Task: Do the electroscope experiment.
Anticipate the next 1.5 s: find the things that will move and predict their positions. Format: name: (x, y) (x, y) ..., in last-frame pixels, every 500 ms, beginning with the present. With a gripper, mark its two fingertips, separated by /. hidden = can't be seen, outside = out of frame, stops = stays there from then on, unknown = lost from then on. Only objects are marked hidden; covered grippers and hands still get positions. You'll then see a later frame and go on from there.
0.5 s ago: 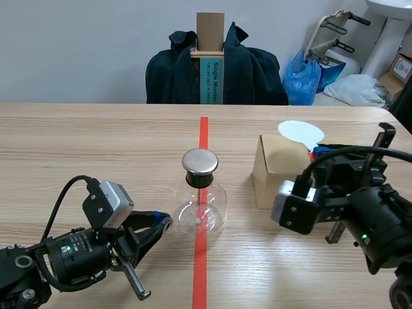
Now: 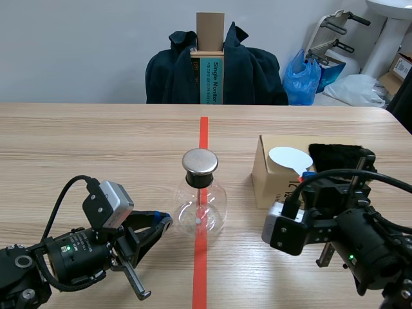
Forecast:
robot's left gripper: (166, 217)/(166, 217) (166, 217)/(166, 217) (165, 218)/(165, 218) (129, 219)/(129, 219)
robot's right gripper: (304, 180)/(304, 179) (302, 189)/(310, 172) (302, 210)/(337, 159) (373, 179)/outside

